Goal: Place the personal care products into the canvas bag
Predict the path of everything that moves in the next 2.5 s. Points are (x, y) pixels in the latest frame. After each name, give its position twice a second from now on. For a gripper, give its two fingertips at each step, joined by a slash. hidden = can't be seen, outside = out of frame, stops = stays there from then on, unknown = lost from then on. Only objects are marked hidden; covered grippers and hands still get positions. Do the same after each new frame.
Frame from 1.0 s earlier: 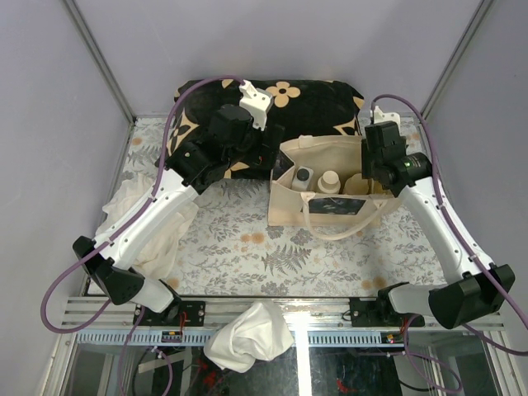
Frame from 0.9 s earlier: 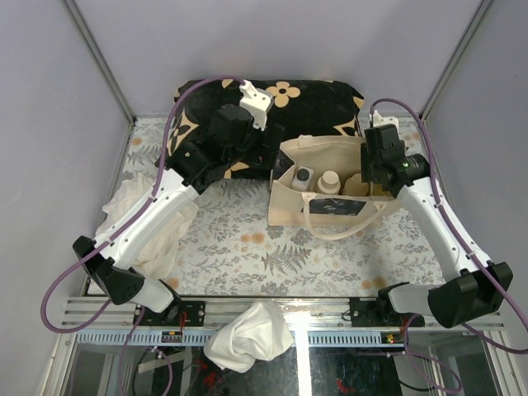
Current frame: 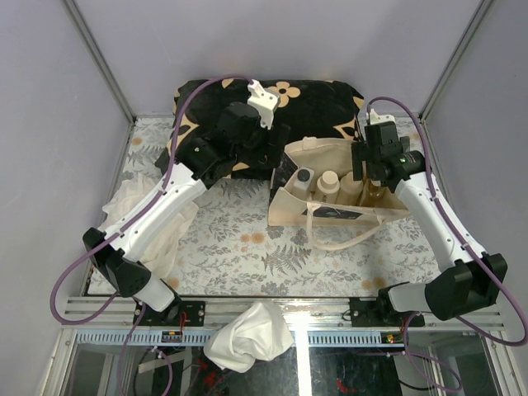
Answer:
robot's left gripper: (251, 136)/(282, 149) (249, 130)/(279, 142) (189, 103)/(223, 103) (185, 123)/(217, 120) (173, 128)/(206, 122) (173, 130)/(205, 123)
robot's right gripper: (364, 172)/(396, 169) (359, 152)/(392, 149) (372, 117)/(409, 115) (405, 105)/(440, 108) (405, 119)/(439, 122) (407, 117)/(441, 121)

